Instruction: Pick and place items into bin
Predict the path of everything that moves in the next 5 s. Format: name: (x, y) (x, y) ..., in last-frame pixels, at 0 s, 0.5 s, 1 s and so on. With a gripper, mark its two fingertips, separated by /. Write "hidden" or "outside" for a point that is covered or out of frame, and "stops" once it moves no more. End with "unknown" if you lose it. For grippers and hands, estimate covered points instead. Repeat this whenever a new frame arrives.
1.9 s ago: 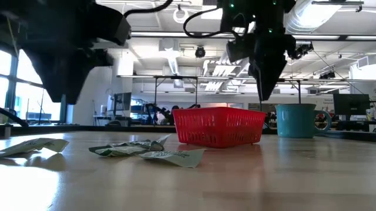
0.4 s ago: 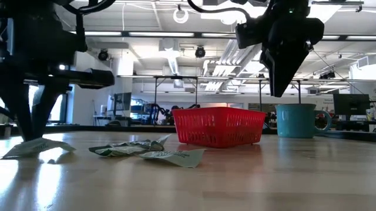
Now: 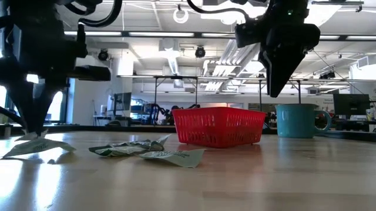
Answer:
small crumpled wrapper: (32, 136) (37, 112) hidden hidden (126, 92) hidden hidden hidden hidden hidden hidden
pale green wrapper: (39, 147) (39, 147) (39, 147) (39, 147) (39, 147) (39, 147) (39, 147) (39, 147) (39, 143) (72, 117) (192, 61)
robot's left gripper: (35, 136)/(34, 136) (39, 111)/(38, 111) outside (20, 96)/(20, 96) (162, 79)/(162, 79) (207, 87)/(209, 83) (104, 83)/(96, 73) (61, 105)/(47, 95) (51, 151)/(38, 156) (65, 145)/(64, 145) (205, 64)/(206, 63)
robot's right gripper: (273, 96)/(271, 96) (272, 96)/(269, 95) (266, 97)/(265, 96) (261, 98)/(260, 97) (298, 65)/(297, 67) (330, 69)/(330, 68) (330, 83)/(327, 81) (309, 82)/(305, 83) (316, 84)/(310, 85) (302, 64)/(304, 68) (307, 46)/(312, 52)

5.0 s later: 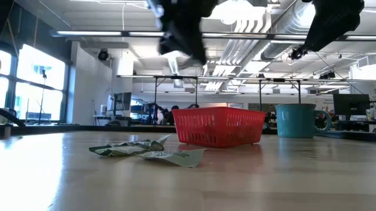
robot's left gripper: (205, 64)/(206, 63) (225, 80)/(233, 73) (151, 64)/(159, 54) (122, 48)/(132, 40) (117, 49)/(129, 41) (110, 50)/(121, 45) (111, 50)/(120, 46) (107, 59)/(116, 55) (106, 94)/(111, 84) (113, 121)/(98, 122) (130, 141)/(112, 145)
robot's right gripper: (307, 46)/(312, 52) (306, 48)/(312, 53) (272, 59)/(282, 65) (237, 106)/(249, 108) (227, 124)/(238, 124) (232, 135)/(238, 134) (239, 130)/(239, 130) (230, 79)/(231, 80) (225, 85)/(225, 86) (254, 66)/(248, 66) (263, 64)/(261, 64)

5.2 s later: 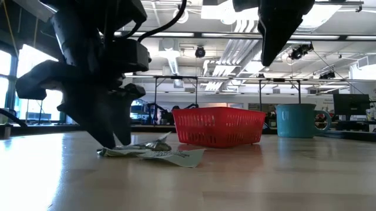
small foil wrapper: (126, 147) (107, 143) (190, 63) hidden hidden hidden hidden hidden hidden hidden hidden
robot's left gripper: (124, 149)/(107, 154) (97, 144)/(95, 144) (187, 65)/(187, 65) (184, 99)/(189, 93) (88, 99)/(78, 88) (41, 86)/(38, 70) (27, 93)/(27, 84) (22, 93)/(21, 88) (35, 95)/(37, 91) (76, 98)/(75, 92) (113, 129)/(121, 122)
robot's right gripper: (266, 65)/(264, 65) (286, 72)/(280, 68) (294, 46)/(294, 40) (291, 49)/(292, 46) (256, 65)/(252, 66) (206, 93)/(220, 98) (197, 126)/(212, 126) (195, 136)/(202, 137) (210, 110)/(210, 110) (231, 110)/(231, 110) (255, 76)/(254, 75)

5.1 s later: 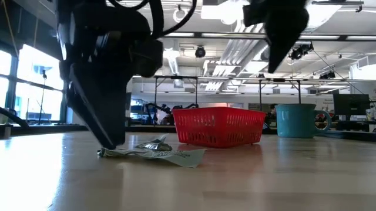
green and white wrapper: (122, 152) (152, 128) (182, 104) (206, 85) hidden hidden hidden hidden hidden hidden hidden
robot's left gripper: (110, 148)/(118, 142) (120, 172)/(128, 178) (124, 121)/(125, 121) (214, 91)/(218, 88) (156, 90)/(170, 76) (120, 73)/(131, 67) (173, 97)/(182, 92) (189, 108)/(198, 106) (188, 122)/(196, 119) (190, 129)/(197, 127) (192, 129)/(192, 129)
robot's right gripper: (268, 73)/(267, 73) (307, 90)/(306, 89) (298, 89)/(299, 88) (287, 71)/(290, 75) (254, 67)/(265, 75) (211, 95)/(224, 105) (246, 82)/(258, 87) (254, 80)/(269, 85) stops

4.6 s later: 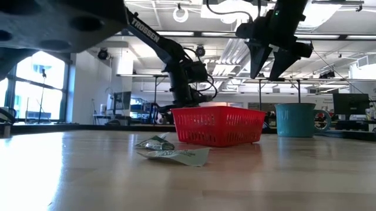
small green wrapper scrap: hidden hidden hidden hidden hidden hidden hidden hidden hidden (166, 132) (154, 134)
robot's left gripper: (189, 130)/(194, 129) (191, 128)/(191, 128) (187, 125)/(199, 122) (189, 130)/(196, 129) (194, 130)/(199, 128) (199, 129)/(205, 126) (200, 129)/(201, 128) (189, 131)/(199, 127) (184, 134)/(191, 132) (154, 132)/(160, 131) (212, 107)/(217, 104)

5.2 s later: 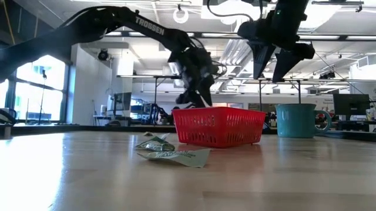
robot's left gripper: (206, 110)/(212, 105) (183, 41)/(185, 39) (155, 27)/(156, 27) (154, 40)/(155, 39) (155, 42)/(156, 41) (154, 36)/(155, 35) stops
robot's right gripper: (256, 80)/(273, 84) (214, 81)/(229, 92) (194, 107)/(203, 112) (198, 123)/(199, 124) (197, 129)/(198, 129) (215, 131)/(215, 131) (198, 131)/(198, 131) (197, 127)/(197, 127) (212, 132)/(212, 132) (205, 126)/(205, 126) (210, 135)/(210, 135)

